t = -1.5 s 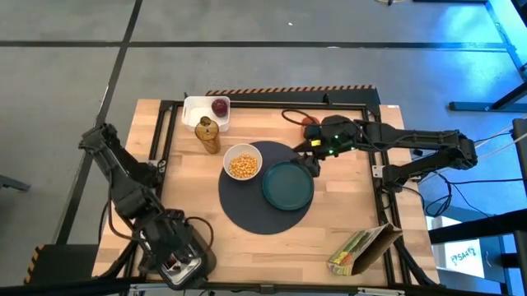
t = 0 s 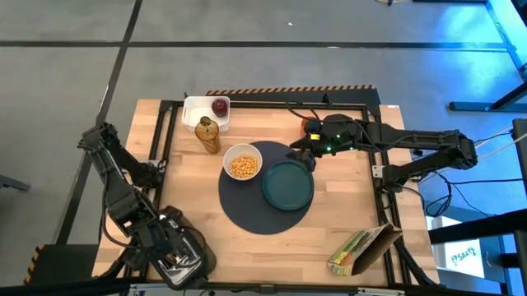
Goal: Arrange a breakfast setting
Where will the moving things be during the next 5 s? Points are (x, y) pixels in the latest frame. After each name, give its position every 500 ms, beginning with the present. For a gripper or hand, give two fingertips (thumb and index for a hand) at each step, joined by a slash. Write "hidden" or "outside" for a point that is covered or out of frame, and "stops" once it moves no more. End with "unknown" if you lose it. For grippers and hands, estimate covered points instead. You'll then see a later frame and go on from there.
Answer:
bagel half: hidden hidden hidden hidden (205, 198) (246, 179) (252, 179) (259, 179) (274, 169) (294, 178) (296, 182)
robot's left gripper: (166, 247)/(162, 251) (164, 247)/(159, 253) (154, 254)/(153, 255) (159, 242)/(158, 242) (199, 199)/(198, 200) (237, 185)/(237, 186) (243, 186)/(243, 186) (249, 183)/(248, 185) (245, 177)/(243, 186) (236, 172)/(238, 181) (230, 145)/(234, 152)
robot's right gripper: (286, 154)/(290, 146) (286, 154)/(290, 147) (286, 154)/(290, 147) (279, 153)/(282, 148) (268, 170)/(267, 169) (264, 172)/(263, 171) (263, 171)/(262, 168) (265, 176)/(265, 176) (280, 162)/(281, 162) (305, 175)/(305, 175) (304, 177)/(308, 173)

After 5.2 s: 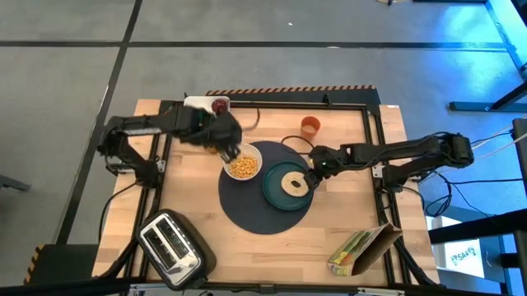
hand on the left: outside outside outside (217, 283)/(203, 281) (230, 281)/(216, 281) (250, 286)/(236, 285) (250, 281)/(234, 279) (256, 283)/(239, 280) (256, 278)/(239, 277) (257, 281)/(241, 280) (258, 285)/(242, 283)
robot's left gripper: (222, 132)/(228, 138) (218, 100)/(225, 104) (220, 97)/(225, 99) (220, 94)/(225, 96) (231, 86)/(237, 85) (227, 95)/(229, 92) (221, 100)/(223, 98) (225, 108)/(226, 106) (226, 105)/(228, 102) (222, 103)/(223, 100) (233, 106)/(236, 104)
robot's right gripper: (304, 177)/(309, 173) (305, 169)/(308, 164) (302, 157)/(306, 154) (302, 153)/(306, 151) (302, 158)/(306, 155) (304, 163)/(307, 159) (305, 164)/(308, 160) (309, 161)/(310, 157) (312, 161)/(312, 155) (313, 162)/(314, 156) (316, 157)/(316, 152)

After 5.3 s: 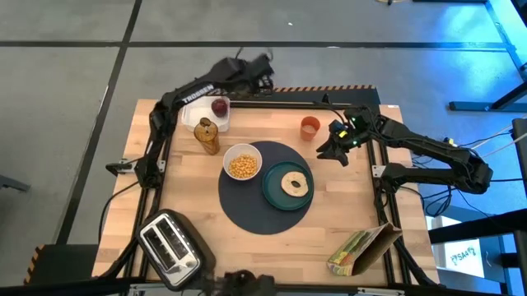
hand on the left: outside outside (182, 241)/(166, 237) (199, 281)/(186, 274) (214, 282)/(199, 277) (216, 284)/(202, 279) (215, 285)/(202, 280) outside outside (256, 284)/(241, 281) (259, 282)/(243, 280)
robot's left gripper: (249, 92)/(252, 92) (231, 83)/(232, 85) (233, 86)/(232, 89) (221, 94)/(222, 95) (221, 98)/(225, 100) (221, 102)/(227, 105) (216, 96)/(222, 98) (233, 99)/(240, 101) (231, 102)/(236, 100) (221, 104)/(224, 101) (225, 107)/(228, 104)
robot's right gripper: (317, 157)/(317, 152) (316, 154)/(317, 150) (316, 146)/(320, 144) (310, 135)/(313, 133) (310, 137)/(312, 135) (312, 144)/(314, 141) (312, 146)/(314, 142) (313, 147)/(314, 143) (315, 151)/(316, 147) stops

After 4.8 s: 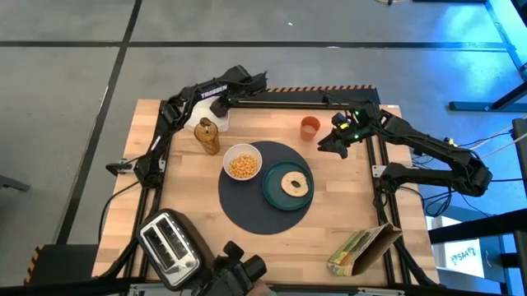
robot's left gripper: (222, 105)/(225, 102) (233, 107)/(236, 105) (248, 126)/(252, 127) (254, 154)/(258, 155) (238, 122)/(244, 123) (207, 84)/(212, 85) (198, 77)/(203, 79) stops
robot's right gripper: (317, 149)/(318, 144) (317, 149)/(318, 145) (317, 150)/(318, 145) (317, 150)/(317, 145) (300, 145)/(300, 141) (261, 116)/(264, 112) (233, 103)/(239, 103) (228, 112)/(234, 111) (225, 118)/(230, 117) (226, 116)/(232, 116) (231, 117)/(234, 117)

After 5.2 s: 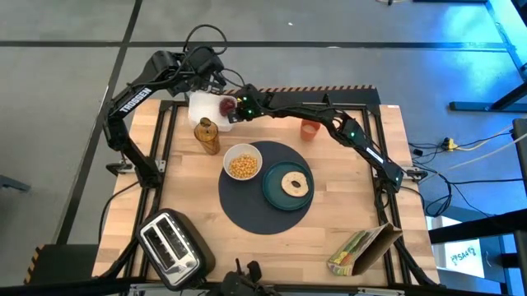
dark red apple: (227, 106) (207, 115) (207, 115) (224, 115) (237, 115) (245, 115) (247, 116) (247, 117) (247, 117) (246, 116) (243, 115)
white plastic container: (212, 111) (212, 114) (212, 114) (217, 113) (223, 115) (231, 119) stops
robot's left gripper: (197, 76)/(203, 77) (197, 76)/(203, 77) (197, 76)/(202, 77) (198, 77)/(203, 78) (199, 78)/(204, 79) (204, 84)/(209, 86) (237, 112)/(241, 113) (253, 108)/(258, 108) (243, 109)/(252, 106) (240, 116)/(249, 113) (237, 117)/(246, 114)
robot's right gripper: (234, 115)/(237, 115) (242, 112)/(245, 112) (225, 114)/(227, 113) (237, 117)/(240, 116) (243, 115)/(245, 114) (250, 112)/(253, 110) (279, 87)/(282, 85) (306, 69)/(309, 67) (317, 72)/(319, 71) (319, 90)/(321, 89) (319, 90)/(321, 88)

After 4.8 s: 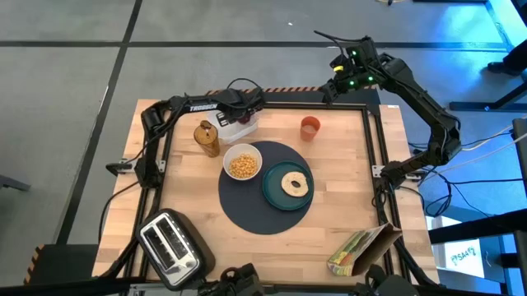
dark red apple: (244, 115) (242, 114) (240, 114) (239, 115) (236, 113) (244, 117) (249, 120) (251, 123) (268, 132) (247, 140) (244, 131)
white plastic container: (232, 122) (231, 122) (231, 122) (234, 122) (231, 121) (238, 121) (244, 121) (244, 123) (244, 123) (244, 121) (239, 115)
robot's left gripper: (237, 116)/(245, 112) (237, 119)/(249, 114) (233, 118)/(249, 109) (233, 122)/(248, 115) (230, 116)/(243, 113) (244, 114)/(257, 115) (240, 126)/(254, 128) (239, 119)/(253, 123) (262, 134)/(272, 143) (240, 138)/(251, 145) (236, 129)/(247, 137)

